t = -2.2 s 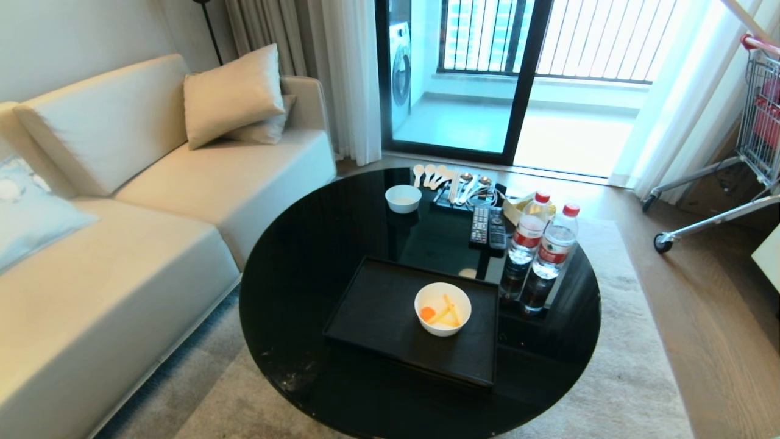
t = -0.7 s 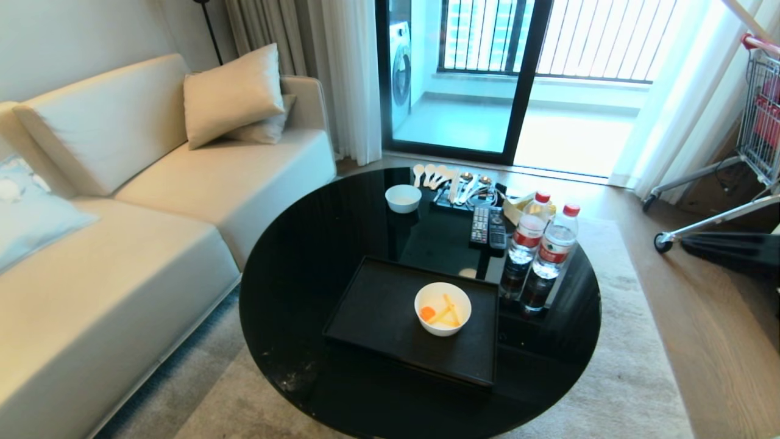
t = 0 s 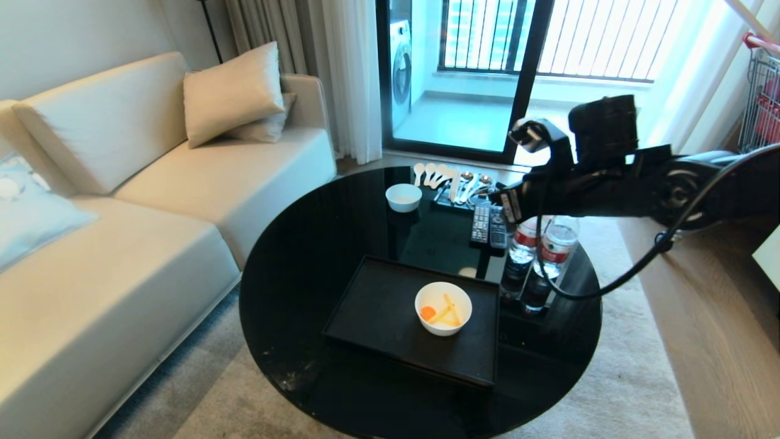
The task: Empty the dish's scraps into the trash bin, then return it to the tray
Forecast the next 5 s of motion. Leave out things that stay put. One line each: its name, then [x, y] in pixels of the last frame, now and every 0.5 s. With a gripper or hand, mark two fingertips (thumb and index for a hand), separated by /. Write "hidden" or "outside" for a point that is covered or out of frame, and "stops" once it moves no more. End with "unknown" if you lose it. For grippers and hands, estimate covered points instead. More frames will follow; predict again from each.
metal spoon: [461, 189] [461, 189] [461, 189] [461, 189] [461, 189] [461, 189] [461, 180] [515, 141] [579, 104] hidden hidden
human hand on the left: outside outside outside outside [610, 78]/[609, 83] [486, 165]/[478, 168] [464, 176]/[464, 178] [519, 131]/[518, 134] [584, 94]/[576, 98] outside outside
robot's right gripper: [491, 197]/[492, 196] [490, 266]/[491, 266] [476, 291]/[488, 293] [458, 301]/[494, 303] [453, 301]/[496, 299] [453, 305]/[498, 302] [454, 305]/[499, 302] [458, 308]/[503, 306] [467, 311]/[491, 310] [474, 315]/[477, 315] [473, 313]/[476, 313]

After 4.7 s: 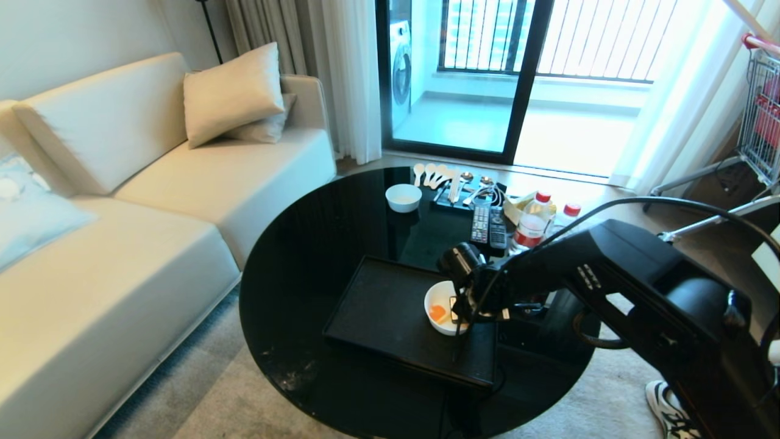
white bowl: [452, 307] [453, 308] [470, 308] [513, 312] [592, 328] [635, 355] [678, 383] [678, 389] [685, 397] [696, 406] [706, 415]
orange carrot slice: [438, 313] [440, 316] [456, 316] [494, 318] [565, 329] [604, 355] [642, 380] [641, 387] [648, 396] [658, 406] [668, 416]
yellow potato strips: [455, 312] [457, 315] [474, 315] [516, 320] [596, 337] [637, 365] [678, 393] [677, 400] [684, 408] [694, 416] [705, 425]
robot's right gripper: [474, 316]/[476, 315] [474, 309]/[476, 310] [494, 309]/[496, 309] [533, 314]/[536, 315] [626, 345]/[630, 347] [707, 387]/[711, 390] [714, 406]/[718, 409] [713, 416]/[717, 419] [717, 420]/[721, 423] [733, 438]/outside outside

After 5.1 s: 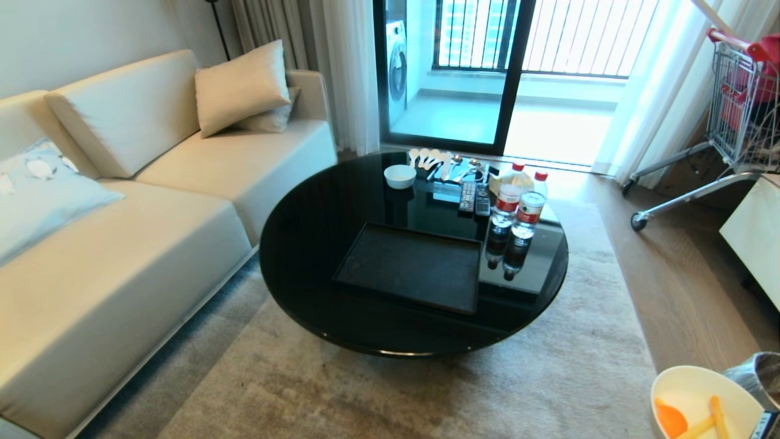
white bowl: [709, 417] [708, 416] [718, 423] [724, 428] [729, 431] [729, 433] stops
orange carrot slice: [670, 418] [671, 418] [681, 426] [687, 429] [691, 432] [691, 435] [689, 437] [686, 438] stops
yellow potato strips: [708, 427] [708, 426] [721, 429] [731, 431] [737, 433] stops

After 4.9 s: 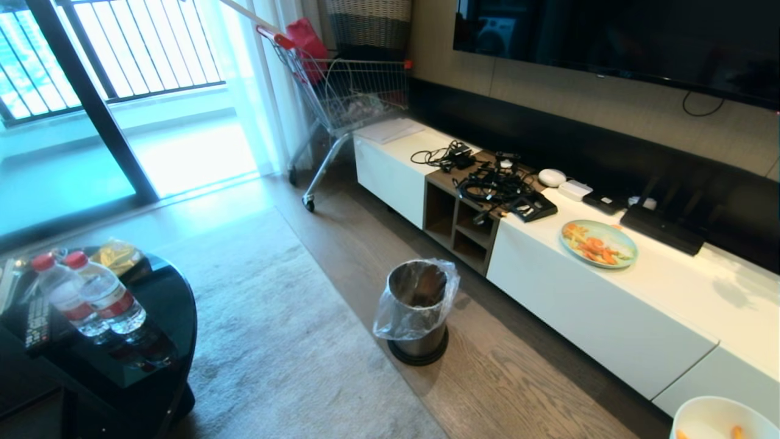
white bowl: [729, 438] [729, 438] [729, 438] [728, 434] [727, 430] [726, 425] [717, 398] [688, 337] [666, 306] [656, 286] [651, 274]
orange carrot slice: [682, 438] [683, 438] [685, 438] [686, 434] [687, 431] [688, 426] [677, 399] [648, 335] [628, 304] [619, 285] [614, 274]
yellow potato strips: [737, 438] [737, 438] [739, 438] [737, 435] [734, 432] [731, 428] [716, 405] [686, 342] [662, 311] [652, 292] [646, 281]
robot's right gripper: outside outside outside outside outside outside [757, 429]/[761, 432] [721, 353]/[725, 355] [696, 320]/[700, 322] [687, 304]/[691, 306] [682, 293]/[685, 295]

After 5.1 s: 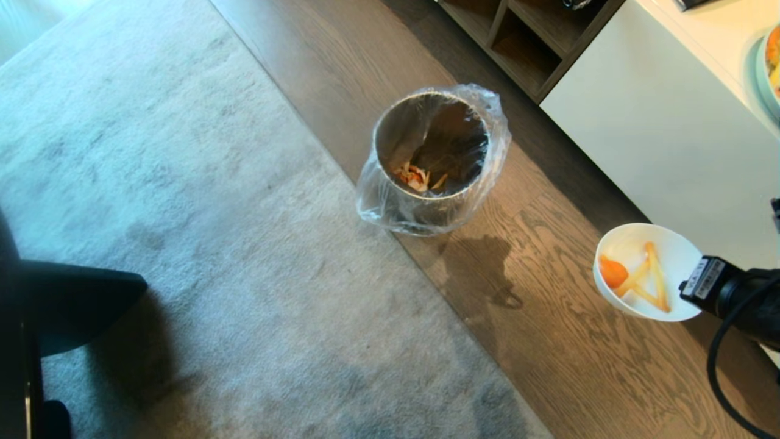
white bowl: [650, 272] [620, 197] [552, 107] [506, 102] [474, 97] [465, 94] [456, 91] [451, 95] [449, 95] [451, 60] [448, 18]
orange carrot slice: [613, 272] [584, 203] [520, 122] [479, 119] [452, 115] [448, 109] [445, 104] [445, 113] [447, 121] [447, 90] [441, 49]
yellow potato strips: [645, 278] [617, 205] [551, 115] [506, 109] [475, 102] [464, 97] [453, 91] [448, 94] [446, 96] [446, 62] [432, 16]
robot's right gripper: [680, 288]/[684, 290] [657, 207]/[660, 209] [583, 114]/[586, 115] [518, 89]/[521, 89] [504, 83]/[507, 82] [482, 65]/[485, 63] [477, 58]/[480, 55] [472, 50]/[475, 47] [467, 69]/[469, 65] [474, 25]/[477, 21] outside

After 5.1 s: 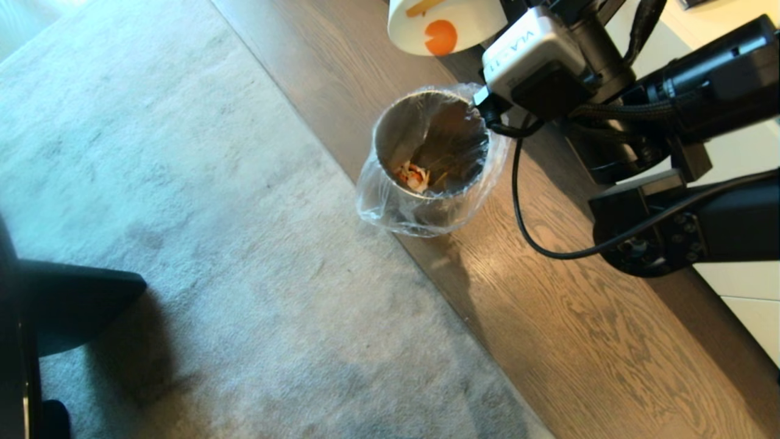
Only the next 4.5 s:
white bowl: [447, 6] [435, 5] [430, 13] [445, 34] [462, 37] [524, 59] [579, 86] [617, 128] [663, 232] [713, 367]
orange carrot slice: [440, 38] [426, 44] [423, 60] hidden hidden hidden hidden hidden hidden hidden
yellow potato strips: [428, 4] [436, 139] [425, 179] stops
robot's right gripper: outside outside outside outside outside [541, 8]/[545, 4] [625, 52]/[629, 49] [653, 92]/[657, 90] [694, 233]/[697, 232] [763, 375]/[767, 375]

